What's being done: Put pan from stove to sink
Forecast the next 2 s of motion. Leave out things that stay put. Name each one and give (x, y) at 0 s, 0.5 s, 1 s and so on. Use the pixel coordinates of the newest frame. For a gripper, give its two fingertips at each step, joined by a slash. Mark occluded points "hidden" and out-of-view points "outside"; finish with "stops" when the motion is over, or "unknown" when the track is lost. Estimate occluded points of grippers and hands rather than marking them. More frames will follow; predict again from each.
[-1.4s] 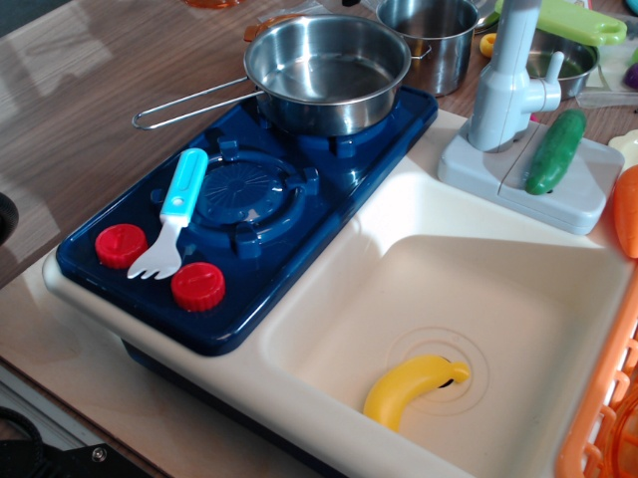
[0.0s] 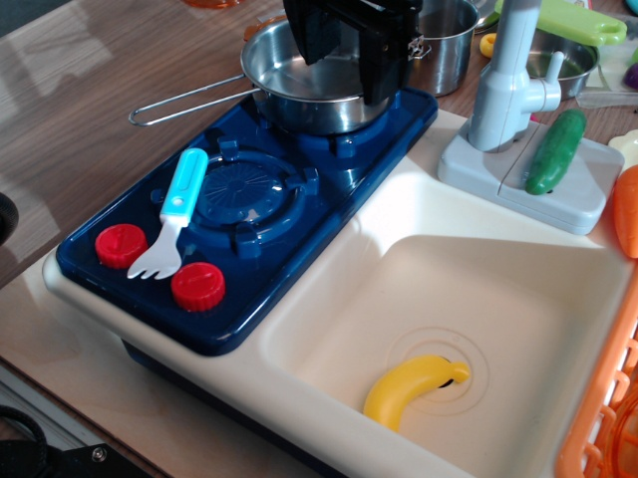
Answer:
steel pan with wire handle: (321, 75) (321, 75) (340, 84) (364, 95) (387, 107)
black robot gripper: (309, 64)/(371, 105) (310, 94)/(370, 134) (352, 111)/(403, 144) (405, 125)/(446, 149) (458, 140)/(488, 153)

